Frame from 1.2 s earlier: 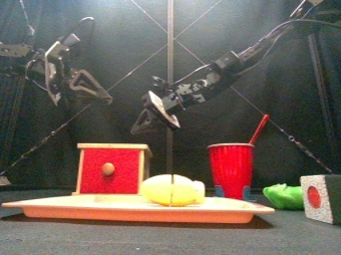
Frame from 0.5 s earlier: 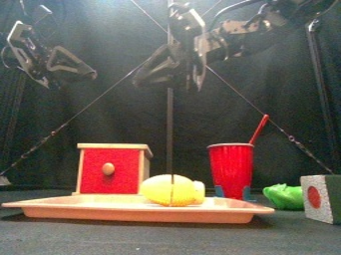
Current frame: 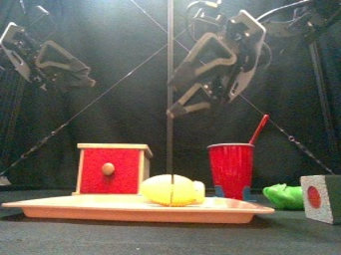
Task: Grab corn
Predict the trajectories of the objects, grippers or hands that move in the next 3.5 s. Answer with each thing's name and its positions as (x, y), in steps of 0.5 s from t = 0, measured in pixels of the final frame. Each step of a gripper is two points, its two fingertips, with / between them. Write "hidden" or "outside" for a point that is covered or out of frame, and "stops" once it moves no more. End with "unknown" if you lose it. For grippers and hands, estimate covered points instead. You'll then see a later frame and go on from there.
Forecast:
left gripper: (90, 70)/(94, 83) (88, 73)/(93, 87) (87, 76)/(92, 89) (86, 77)/(91, 90) stops
right gripper: (170, 85)/(168, 114) (176, 146)/(173, 161) (174, 174)/(172, 180) (176, 181)/(173, 185) (177, 189)/(173, 190) (178, 193)/(174, 192) stops

